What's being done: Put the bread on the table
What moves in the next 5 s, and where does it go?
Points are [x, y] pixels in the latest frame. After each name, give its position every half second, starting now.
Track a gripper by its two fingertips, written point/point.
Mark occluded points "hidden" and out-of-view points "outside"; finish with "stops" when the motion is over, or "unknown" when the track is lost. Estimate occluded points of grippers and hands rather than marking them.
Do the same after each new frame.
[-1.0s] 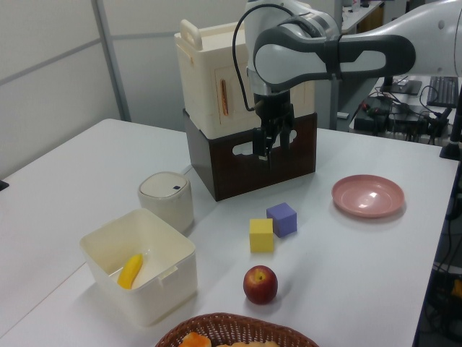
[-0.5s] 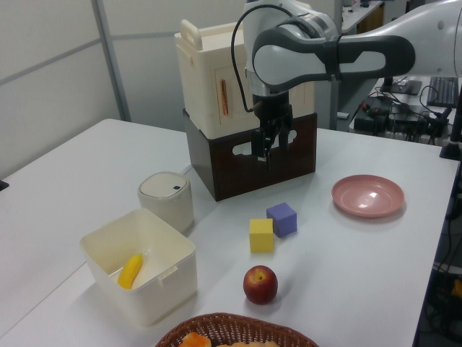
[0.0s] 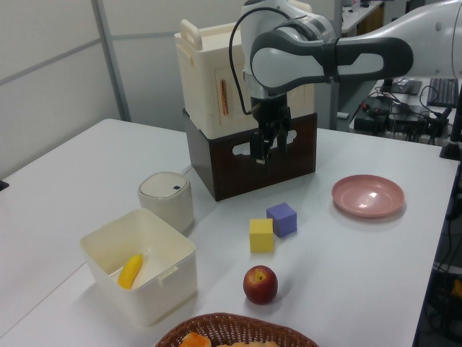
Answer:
toasted bread roll: [193, 345] [193, 345] [193, 345] [193, 345] [193, 345] [193, 345] [193, 346] [192, 344] [211, 310] [246, 231] [273, 251]
gripper: [282, 152]/[265, 171] [278, 158]/[262, 177] [260, 181]/[242, 202] [237, 232]/[215, 260] [219, 289]/[189, 320] [208, 326]/outside [199, 346]/outside [191, 344]/[190, 345] [215, 288]/[214, 289] [249, 213]/[249, 214] [274, 184]/[266, 193]

